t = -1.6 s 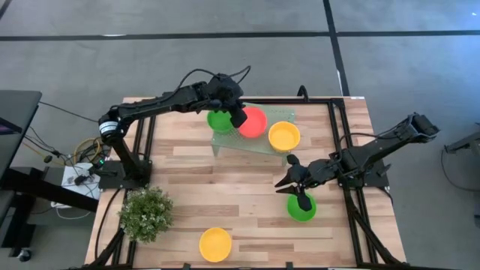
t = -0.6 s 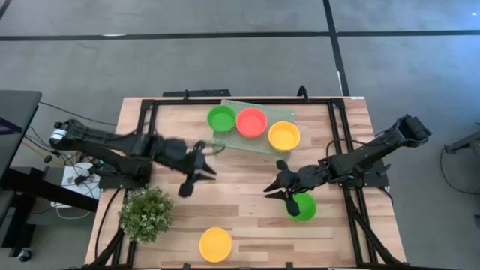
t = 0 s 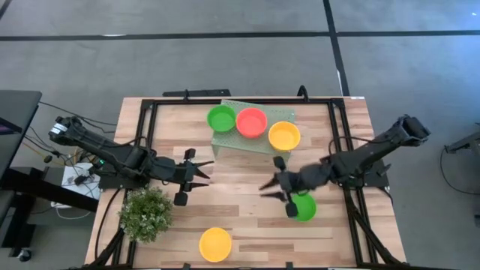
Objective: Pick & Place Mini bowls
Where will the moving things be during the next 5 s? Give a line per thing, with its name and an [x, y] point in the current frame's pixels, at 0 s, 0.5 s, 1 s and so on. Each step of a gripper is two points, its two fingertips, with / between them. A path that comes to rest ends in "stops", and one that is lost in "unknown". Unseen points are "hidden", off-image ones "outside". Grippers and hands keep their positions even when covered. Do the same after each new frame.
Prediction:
green mini bowl: [301, 207] [301, 207] [301, 207] hidden [271, 204] [251, 192] [246, 186] [244, 185] [239, 181] [228, 171] [219, 154]
robot's left gripper: [210, 178]/[209, 185] [210, 178]/[209, 185] [210, 179]/[209, 185] [210, 179]/[210, 185] [214, 206]/[211, 212] [236, 197]/[233, 203] [238, 189]/[236, 194] [238, 188]/[236, 194] [235, 196]/[235, 196] [228, 207]/[228, 207] [217, 168]/[217, 169]
robot's right gripper: [260, 195]/[259, 190] [294, 214]/[296, 208] [296, 222]/[299, 214] [296, 217]/[296, 215] [268, 217]/[268, 216] [253, 206]/[253, 206] [250, 199]/[250, 199] [247, 198]/[247, 198] [244, 196]/[244, 195] [253, 201]/[252, 195] [280, 192]/[279, 186]

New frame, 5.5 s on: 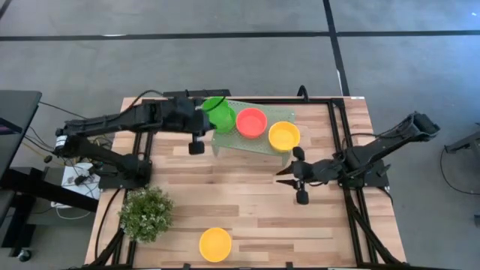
robot's left gripper: [216, 128]/[216, 128] [220, 126]/[220, 126] [221, 126]/[221, 127] [224, 130]/[224, 136] [207, 128]/[208, 132] [199, 124]/[199, 125] [208, 121]/[208, 122] [210, 127]/[210, 127] [208, 175]/[208, 176] [205, 186]/[204, 190] [205, 187]/[205, 190]
robot's right gripper: [277, 181]/[276, 175] [276, 177]/[275, 171] [276, 177]/[276, 171] [276, 177]/[276, 171] [276, 177]/[276, 171] [275, 176]/[275, 171] [274, 172]/[274, 166] [273, 172]/[273, 166] [254, 196]/[253, 190] [230, 238]/[228, 232] [231, 259]/[226, 251]

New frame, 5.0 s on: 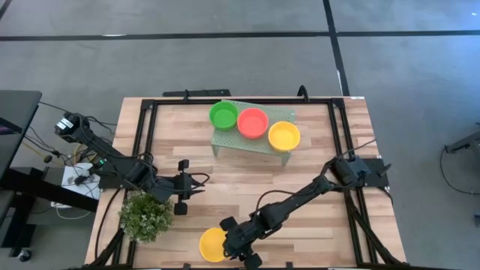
yellow mini bowl: [215, 245] [216, 238] [226, 217] [250, 183] [284, 135] [286, 131] [285, 133] stops
robot's left gripper: [205, 187]/[205, 190] [205, 187]/[205, 191] [206, 187]/[205, 191] [206, 187]/[206, 191] [206, 187]/[206, 191] [207, 187]/[207, 191] [207, 187]/[207, 191] [207, 180]/[208, 184] [183, 148]/[184, 152] [169, 167]/[168, 170] [176, 172]/[175, 173]
robot's right gripper: [231, 259]/[226, 251] [231, 249]/[227, 243] [232, 236]/[232, 235] [254, 198]/[254, 198] [283, 149]/[283, 149] [284, 145]/[284, 145] [283, 146]/[283, 144] [284, 147]/[284, 142] [296, 146]/[296, 141] [304, 156]/[304, 151] [306, 160]/[306, 155]

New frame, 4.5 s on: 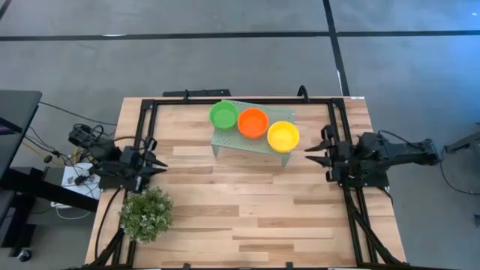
robot's left gripper: [169, 167]/[168, 170] [176, 172]/[175, 173] [185, 165]/[185, 165] [185, 161]/[185, 161] stops

